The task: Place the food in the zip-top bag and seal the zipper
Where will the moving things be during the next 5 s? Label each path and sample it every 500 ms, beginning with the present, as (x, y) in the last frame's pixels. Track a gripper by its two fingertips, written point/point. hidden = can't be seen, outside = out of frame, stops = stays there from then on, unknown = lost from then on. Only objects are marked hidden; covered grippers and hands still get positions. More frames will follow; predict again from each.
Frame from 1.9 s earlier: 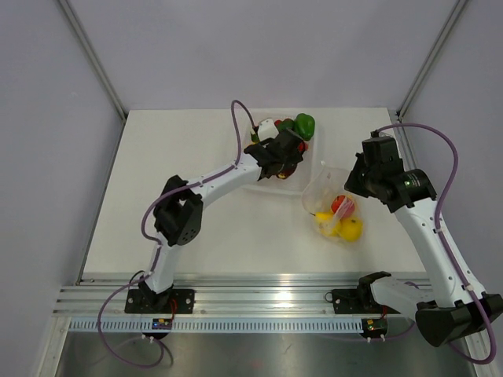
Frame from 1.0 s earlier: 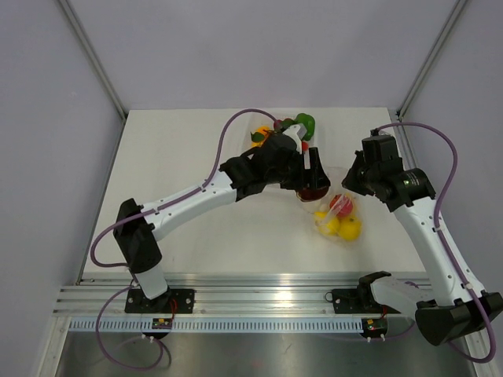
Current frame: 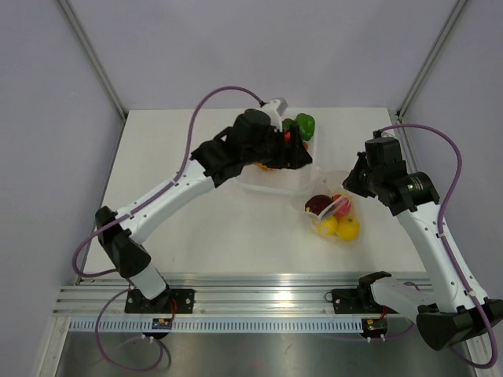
bunch of red lychees with leaves: (288, 138) (288, 138) (288, 138) (288, 138) (288, 138) (283, 125) (276, 110) (291, 156) (300, 172) (310, 184) (295, 151)
small orange pineapple: (269, 153) (269, 153) (269, 153) (269, 153) (269, 153) (270, 158) (270, 163) stops
green bell pepper: (304, 126) (304, 126) (304, 126) (304, 126) (304, 126) (297, 132) (289, 137) stops
robot's left gripper: (289, 158)/(311, 159) (271, 133)/(294, 133) (253, 123)/(269, 120) (263, 133)/(274, 130) (267, 132)/(273, 130) (268, 130)/(268, 130) (260, 97)/(261, 97) (270, 132)/(270, 132) (285, 166)/(285, 166) (292, 161)/(293, 161) (288, 144)/(288, 144)

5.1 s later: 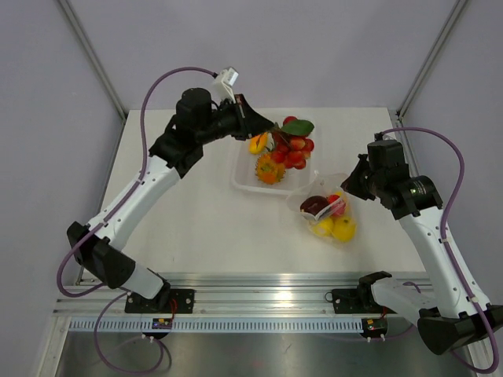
clear zip-top bag with white dots: (324, 207) (324, 207) (324, 207) (323, 207) (324, 207) (324, 207) (326, 207) (330, 209) (330, 202) (328, 193) (326, 187)
dark red fruit: (314, 207) (315, 207) (315, 207) (313, 207) (314, 207) (314, 207) (315, 208) (320, 212) (325, 204) (328, 196) (331, 191)
bunch of red lychees with leaves: (292, 144) (287, 139) (282, 135) (281, 134) (288, 137) stops
small orange pineapple: (270, 163) (270, 163) (270, 163) (270, 163) (280, 168) stops
red apple: (335, 206) (336, 206) (336, 207) (336, 207) (336, 207) (336, 207) (337, 207) (340, 210) (333, 204) (329, 196) (329, 189)
yellow apple: (343, 229) (344, 229) (345, 229) (344, 229) (345, 229) (345, 229) (346, 229) (349, 233) (336, 228) (329, 221) (327, 215)
yellow pear: (321, 225) (322, 226) (323, 226) (321, 226) (323, 226) (323, 226) (324, 227) (328, 230) (320, 223) (316, 214) (315, 207)
robot's left gripper: (274, 125)/(274, 125) (271, 109)/(272, 109) (252, 136)/(270, 132) (253, 144)/(275, 146) (268, 168)/(287, 169) (274, 150)/(291, 153) (288, 181)/(303, 195) (311, 196)/(312, 196) (315, 185)/(315, 185) (320, 156)/(320, 156) (317, 157)/(317, 157)
robot's right gripper: (344, 185)/(344, 185) (344, 185)/(344, 185) (342, 185)/(342, 185) (339, 185)/(339, 185) (340, 185)/(340, 185) (340, 186)/(340, 186) (339, 187)/(339, 187) (343, 191)/(343, 191) (338, 186)/(355, 191) (339, 195)/(366, 197) (331, 199)/(354, 198)

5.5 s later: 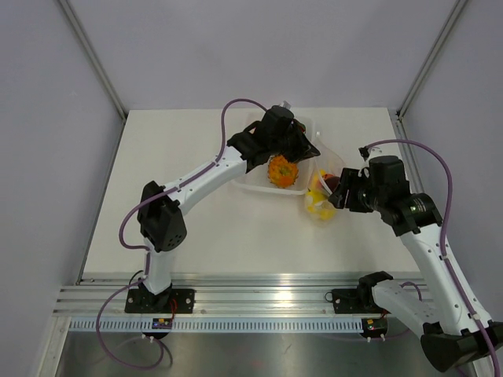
clear zip-top bag with white dots: (325, 181) (326, 181) (327, 183) (338, 180) (349, 179) (341, 184) (344, 186) (344, 198) stops
dark red fruit: (333, 185) (335, 184) (335, 183) (349, 182) (363, 190) (350, 199) (352, 200) (351, 211) stops
red apple: (329, 182) (330, 182) (330, 181) (330, 181) hidden (347, 188) (349, 188) (353, 202) (355, 207) stops
yellow apple: (325, 210) (326, 210) (327, 210) (346, 207) (363, 210) (342, 216) (346, 216) (351, 228) (353, 233) stops
yellow pear: (314, 201) (315, 201) (315, 201) (328, 196) (341, 194) (327, 194) (330, 195) (332, 206) stops
robot's left gripper: (318, 152)/(318, 152) (317, 151)/(317, 151) (315, 154)/(315, 154) (314, 155)/(314, 155) (318, 146)/(318, 146) (331, 155)/(331, 155) (338, 170)/(338, 170) (339, 168)/(344, 168) (303, 159)/(316, 167) (250, 141)/(265, 148) (243, 137)/(258, 143)
robot's right gripper: (330, 198)/(346, 200) (334, 196)/(352, 199) (345, 186)/(361, 192) (360, 178)/(360, 178) (362, 189)/(362, 189) (373, 166)/(373, 166) (364, 189)/(364, 189) (370, 179)/(370, 179) (356, 196)/(356, 196) (355, 194)/(355, 194) (353, 191)/(353, 191)

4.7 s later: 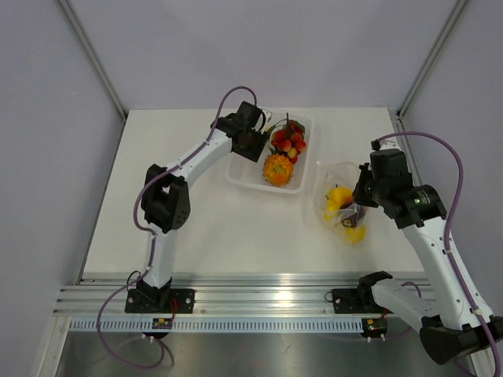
yellow-orange mango: (259, 139) (257, 139) (255, 140) hidden hidden hidden hidden (252, 164) (246, 168) stops
robot's left gripper: (243, 152)/(256, 158) (241, 138)/(260, 146) (245, 138)/(262, 145) (249, 142)/(263, 148) (248, 149)/(256, 152) (242, 141)/(250, 144) (250, 153)/(258, 156) (261, 165)/(263, 166) (245, 159)/(260, 162) (239, 161)/(257, 163) (239, 169)/(252, 171)
robot's right gripper: (355, 193)/(355, 193) (352, 191)/(352, 191) (350, 190)/(350, 190) (349, 190)/(349, 190) (348, 189)/(348, 189) (347, 188)/(347, 188) stops

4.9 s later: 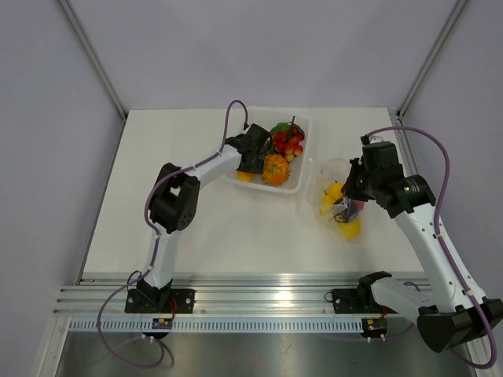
clear zip-top bag with white dots: (336, 197) (336, 197) (336, 197) (336, 197) (336, 198) (336, 198) (334, 199) (331, 203) (331, 203) (330, 202) (326, 202)
yellow-orange mango: (246, 169) (244, 168) (260, 144) (287, 162) (315, 180) (330, 191) (326, 194) (322, 197) (321, 198) (320, 197) (316, 195)
red apple: (354, 203) (354, 203) (354, 203) (354, 203) (354, 203) hidden hidden (340, 207) (337, 204) (334, 201) (329, 201)
yellow apple: (350, 227) (350, 227) (350, 227) (350, 227) (350, 228) (350, 228) (349, 229) (347, 232) (344, 231) (340, 229) (330, 230)
yellow pear: (329, 203) (329, 203) (329, 203) (329, 204) (329, 205) (329, 206) (327, 208) (326, 212) (323, 214) (319, 214) (311, 214)
robot's left gripper: (237, 168)/(254, 171) (236, 166)/(250, 168) (250, 144)/(265, 147) (293, 175)/(303, 180) (320, 185)/(330, 189) (322, 189)/(334, 192) (309, 183)/(322, 192) (283, 166)/(298, 176) (306, 188)/(308, 189) (315, 185)/(315, 185) (311, 181)/(311, 181)
robot's right gripper: (344, 190)/(344, 190) (345, 190)/(345, 190) (344, 191)/(344, 191) (343, 191)/(343, 191) (343, 191)/(343, 191) (341, 192)/(341, 192) (340, 194)/(340, 194) (338, 196)/(338, 196) (342, 200)/(342, 200) (352, 179)/(363, 180) (337, 176)/(353, 176)

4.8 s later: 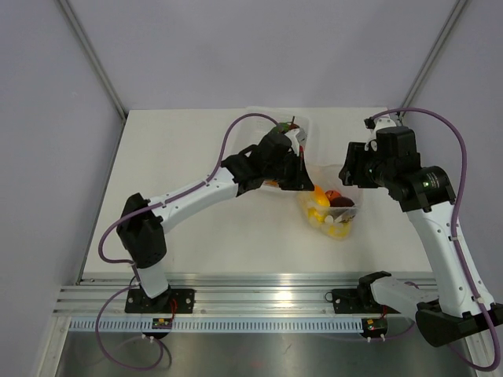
clear zip-top bag with white dots: (330, 201) (322, 203) (323, 205) (322, 207) (321, 208) (321, 207) (322, 208) (320, 216) (316, 226) stops
dark red fruit: (342, 206) (330, 210) (332, 210) (331, 210) (329, 210) (330, 210) (331, 211) (329, 221) (326, 232) (328, 230) (326, 225)
yellow-orange mango: (319, 197) (314, 193) (314, 193) (314, 192) (313, 192) (313, 192) (314, 193) (309, 203) (303, 215) stops
yellow apple: (338, 228) (322, 232) (323, 233) (323, 233) (322, 233) (322, 233) (322, 234) (318, 241) (312, 250) (314, 249) (312, 245)
yellow pear: (317, 214) (304, 213) (305, 214) (305, 214) (303, 214) (304, 214) (305, 216) (301, 225) (294, 237) stops
robot's left gripper: (313, 187)/(313, 187) (307, 184)/(307, 184) (306, 185)/(314, 185) (296, 178)/(304, 177) (292, 165)/(295, 165) (248, 147)/(256, 146) (246, 156)/(256, 157) (275, 172)/(280, 186) (291, 176)/(291, 191) (301, 185)/(298, 194) (299, 190)/(299, 190)
robot's right gripper: (341, 174)/(358, 175) (337, 178)/(352, 178) (328, 173)/(347, 173) (309, 174)/(330, 172) (296, 175)/(319, 169) (294, 166)/(318, 159) (305, 164)/(305, 164) (304, 179)/(304, 179) (304, 188)/(304, 188) stops

